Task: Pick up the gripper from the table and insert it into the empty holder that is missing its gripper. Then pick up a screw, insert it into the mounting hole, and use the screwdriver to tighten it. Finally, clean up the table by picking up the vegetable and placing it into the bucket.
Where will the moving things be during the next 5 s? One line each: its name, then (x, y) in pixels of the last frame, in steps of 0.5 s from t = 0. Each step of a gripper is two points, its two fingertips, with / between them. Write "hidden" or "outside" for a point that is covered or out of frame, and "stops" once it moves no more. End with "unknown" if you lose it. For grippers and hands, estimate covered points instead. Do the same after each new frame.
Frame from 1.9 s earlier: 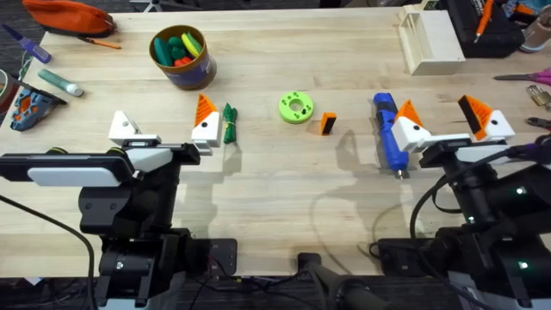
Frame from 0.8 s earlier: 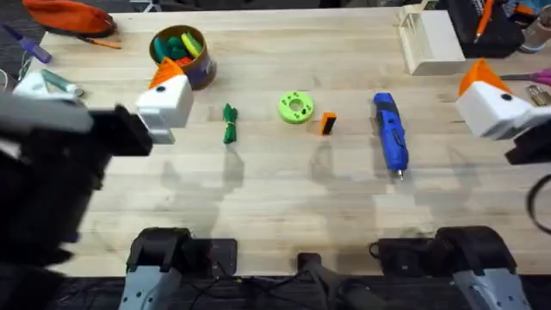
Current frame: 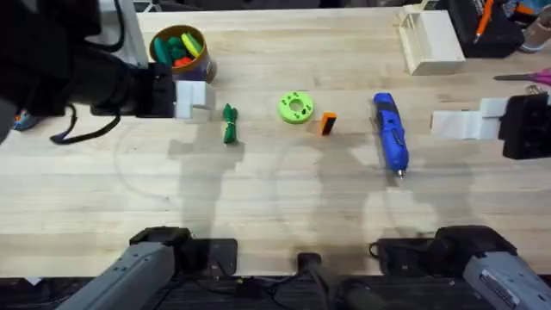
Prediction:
left gripper: (116, 102)/(209, 103) (176, 108)/(242, 110) (193, 117)/(246, 122) (205, 121)/(232, 124) (199, 116)/(222, 118) (166, 98)/(219, 100) (132, 80)/(217, 82) (102, 67)/(210, 67) (76, 62)/(196, 56) (55, 38)/(183, 28) (48, 23)/(174, 16)

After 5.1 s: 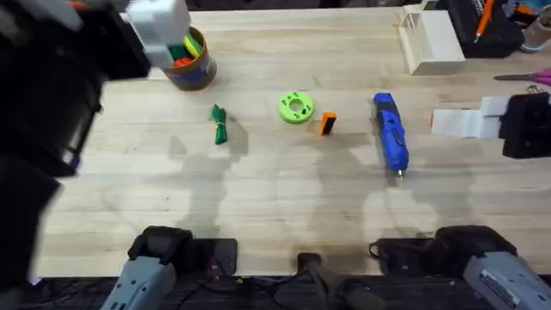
left gripper: (47, 22)/(172, 15) (111, 75)/(209, 69) (156, 90)/(244, 106) (205, 111)/(273, 151) (227, 119)/(286, 172) stops
right gripper: (431, 122)/(538, 122) (431, 122)/(538, 122) (431, 122)/(538, 122) (431, 122)/(538, 122) (431, 122)/(538, 122) (431, 122)/(538, 122) (431, 122)/(538, 122) (430, 120)/(536, 122) (412, 117)/(509, 120) (369, 118)/(447, 120) (327, 119)/(384, 120)

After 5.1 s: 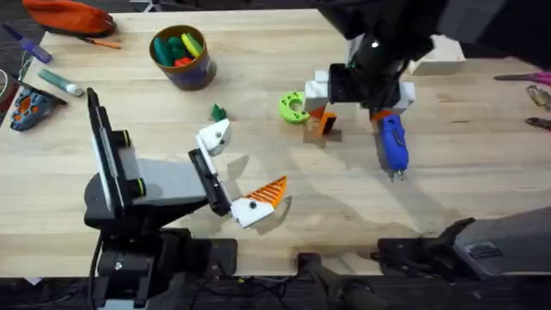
orange gripper fingertip with black pad: (328, 123) (328, 123) (328, 123) (328, 123) (328, 123) (329, 119) (332, 98) (336, 76) (316, 84) (300, 121) (290, 132)
right gripper: (319, 119)/(372, 120) (316, 119)/(358, 120) (315, 119)/(346, 121) (318, 120)/(342, 122) (322, 121)/(337, 123) (325, 118)/(335, 120) (329, 96)/(338, 103) (333, 74)/(342, 85) (320, 86)/(327, 96) (307, 123)/(313, 132) (298, 131)/(303, 139)

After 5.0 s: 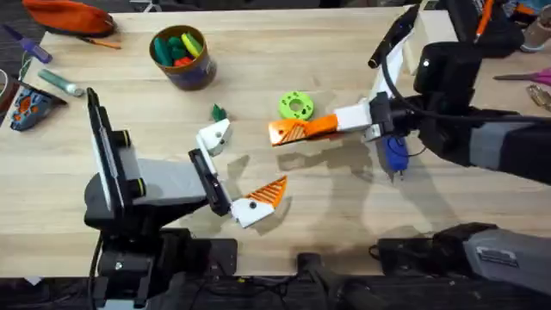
orange gripper fingertip with black pad: (290, 132) (286, 136) (279, 138) (270, 139) (262, 137) (253, 138) (250, 138) stops
right gripper: (298, 131)/(303, 139) (295, 134)/(301, 142) (288, 135)/(295, 144) (280, 134)/(287, 144) (272, 133)/(279, 143) (263, 133)/(271, 142) (261, 133)/(268, 142) stops

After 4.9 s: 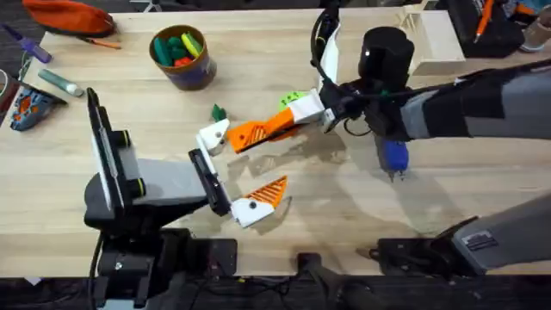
orange gripper fingertip with black pad: (248, 135) (247, 135) (246, 135) (245, 136) (243, 138) (242, 136) (242, 134) (241, 132) (237, 133) (233, 134) (232, 134)
right gripper: (259, 130)/(267, 140) (259, 130)/(266, 140) (258, 130)/(266, 140) (256, 131)/(264, 141) (254, 132)/(262, 142) (253, 130)/(261, 140) (253, 128)/(260, 139) (252, 126)/(259, 137) (247, 128)/(254, 137) (243, 128)/(250, 138) (241, 128)/(248, 138)

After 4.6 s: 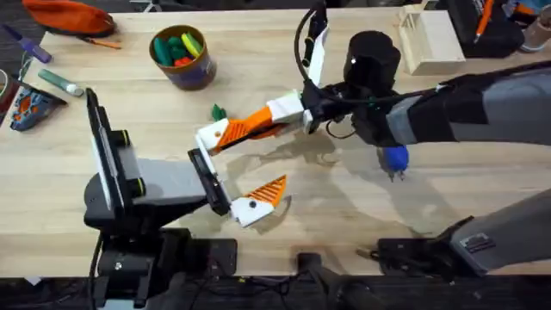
left gripper: (227, 119)/(286, 175) (227, 118)/(286, 174) (226, 118)/(286, 174) (226, 118)/(286, 174) (226, 117)/(285, 173) (228, 118)/(285, 173) (241, 123)/(286, 174) (253, 129)/(286, 175) (261, 132)/(287, 176) stops
right gripper: (242, 128)/(250, 139) (240, 128)/(248, 138) (239, 128)/(247, 138) (238, 127)/(246, 138) (238, 127)/(246, 137) (240, 123)/(249, 135) (254, 107)/(265, 124) (268, 91)/(281, 113) (284, 87)/(308, 101) (304, 101)/(349, 88) (295, 114)/(341, 92)

